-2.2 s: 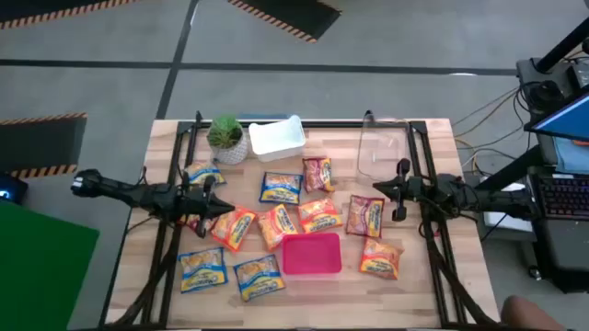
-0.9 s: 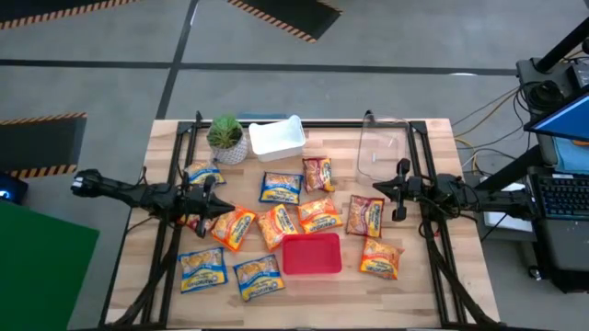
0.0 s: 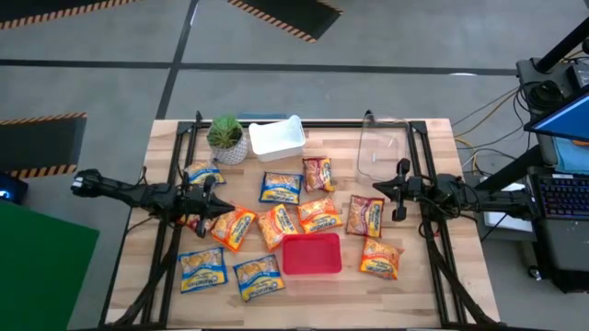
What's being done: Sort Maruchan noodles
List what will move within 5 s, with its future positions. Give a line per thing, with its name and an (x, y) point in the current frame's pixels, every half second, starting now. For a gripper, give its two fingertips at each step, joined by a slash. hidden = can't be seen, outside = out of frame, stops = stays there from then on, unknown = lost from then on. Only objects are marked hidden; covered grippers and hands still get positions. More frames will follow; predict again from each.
robot's left gripper: (235, 209)/(235, 209) (235, 209)/(235, 209) (235, 209)/(235, 209) (231, 201)/(231, 201) (221, 194)/(221, 194) (225, 184)/(225, 184) (263, 201)/(263, 201) (257, 203)/(261, 205) (257, 196)/(267, 203) (257, 198)/(267, 204) (259, 190)/(269, 193)
robot's right gripper: (370, 188)/(370, 188) (370, 188)/(370, 188) (370, 188)/(370, 188) (370, 187)/(370, 187) (377, 177)/(377, 177) (377, 167)/(377, 167) (366, 182)/(366, 182) (373, 186)/(373, 186) (373, 185)/(373, 185) (369, 179)/(369, 179) (366, 182)/(366, 182)

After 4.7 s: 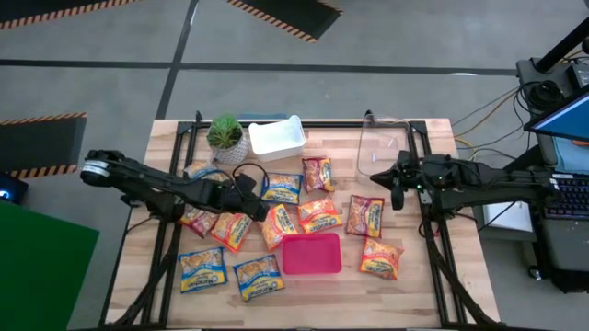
blue noodle packet: (281, 188) (281, 188) (284, 185) (285, 185) (286, 184) (290, 183) (297, 187) (302, 195) (303, 196) (301, 167) (284, 124)
robot's left gripper: (255, 194)/(265, 200) (260, 188)/(269, 191) (263, 190)/(273, 193) (267, 190)/(275, 192) (273, 186)/(274, 187) (282, 176)/(283, 176) (292, 187)/(292, 187) (295, 193)/(295, 193) (295, 193)/(295, 193) (297, 162)/(297, 163) (278, 115)/(279, 115)
robot's right gripper: (368, 180)/(368, 180) (365, 181)/(365, 181) (364, 181)/(364, 181) (359, 182)/(359, 182) (347, 182)/(347, 182) (333, 183)/(333, 181) (317, 188)/(317, 174) (307, 182)/(302, 166) (301, 188)/(294, 179) (312, 155)/(309, 144) (346, 163)/(344, 152)

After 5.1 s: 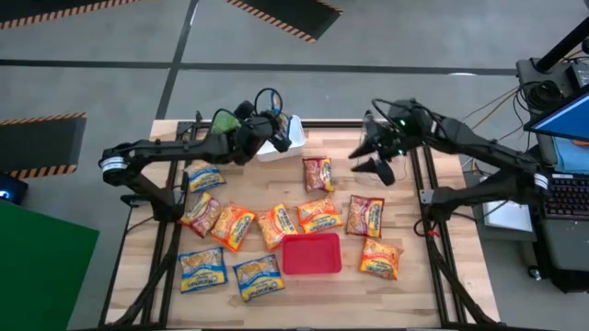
blue noodle packet: (280, 115) (277, 114) (281, 129) (281, 131) (282, 122) (286, 129) (286, 131) (282, 136) (279, 140) stops
robot's left gripper: (276, 113)/(276, 114) (274, 114)/(274, 114) (283, 119)/(283, 119) (287, 122)/(287, 122) (285, 114)/(286, 115) (295, 123)/(295, 123) (299, 128)/(300, 129) (301, 123)/(308, 131) (302, 148)/(307, 159) (293, 187)/(295, 197) (284, 178)/(287, 186)
robot's right gripper: (352, 171)/(350, 160) (360, 184)/(357, 173) (362, 188)/(359, 177) (362, 188)/(359, 177) (362, 187)/(359, 176) (362, 188)/(359, 177) (362, 188)/(359, 177) (362, 188)/(359, 177) (362, 190)/(360, 180) (359, 191)/(359, 183) (345, 186)/(347, 179)

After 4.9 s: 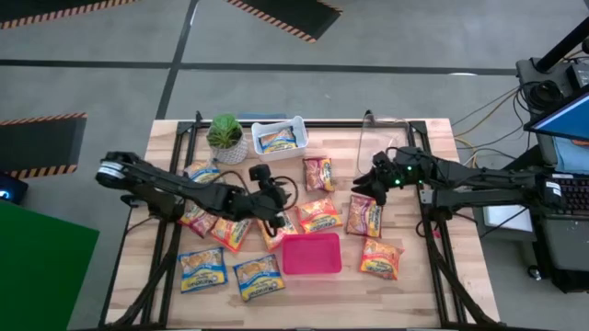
maroon noodle packet: (318, 175) (318, 175) (318, 175) (318, 175) (318, 175) (327, 170) (353, 153) (378, 135) (377, 140) (373, 144) (373, 144)
robot's left gripper: (287, 183)/(290, 192) (274, 164)/(277, 172) (258, 159)/(262, 167) (258, 159)/(262, 167) (258, 159)/(262, 166) (258, 158)/(262, 166) (258, 158)/(262, 166) (258, 158)/(263, 165) (258, 157)/(263, 165) (258, 158)/(263, 165) (258, 154)/(264, 160)
robot's right gripper: (351, 189)/(352, 182) (326, 179)/(331, 173) (308, 176)/(316, 170) (307, 174)/(315, 168) (306, 175)/(311, 171) (306, 171)/(307, 171) (318, 153)/(318, 153) (377, 122)/(377, 122) (377, 127)/(377, 127) (370, 131)/(375, 129) (358, 130)/(364, 125)

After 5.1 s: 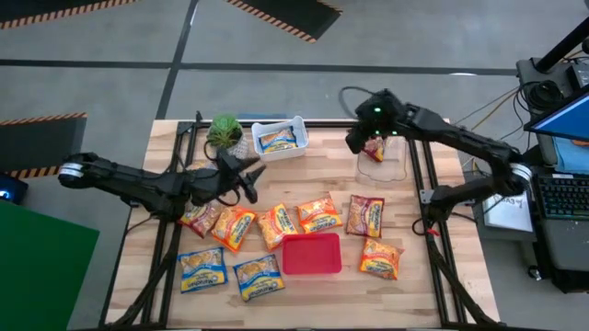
robot's left gripper: (260, 160)/(265, 166) (268, 201)/(270, 208) (275, 224)/(276, 232) (273, 213)/(275, 220) (276, 207)/(277, 215) (279, 217)/(279, 226) (276, 210)/(277, 220) (271, 202)/(274, 215) (270, 204)/(273, 215) (270, 206)/(272, 216) (269, 190)/(269, 192)
robot's right gripper: (346, 131)/(351, 127) (346, 184)/(346, 182) (348, 214)/(348, 214) (345, 205)/(345, 205) stops

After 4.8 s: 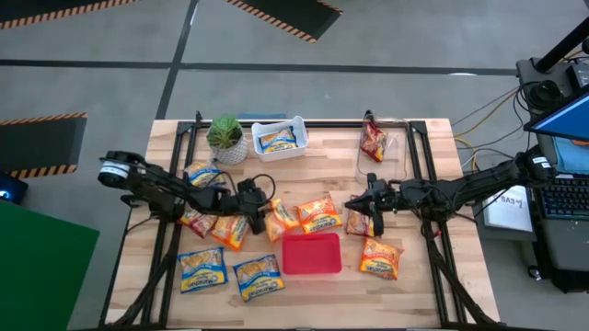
orange noodle packet: (279, 220) (278, 212) (277, 204) (278, 199) (278, 198) (280, 198) (286, 200) (288, 200) (290, 199) (300, 215) (311, 232)
robot's left gripper: (270, 202)/(271, 207) (273, 203)/(274, 205) (271, 203)/(272, 217) (271, 203)/(272, 215) (275, 206)/(276, 212) (276, 204)/(276, 205) (279, 200)/(279, 200) (281, 199)/(281, 199) (283, 198)/(283, 198) (284, 196)/(285, 198) (273, 181)/(275, 191)
robot's right gripper: (344, 205)/(344, 205) (344, 205)/(344, 205) (344, 205)/(344, 205) (345, 206)/(345, 205) (345, 206)/(345, 205) (343, 199)/(343, 199) (330, 196)/(331, 193) (306, 206)/(307, 189) (292, 207)/(292, 191) (291, 201)/(291, 199) (307, 200)/(307, 199)

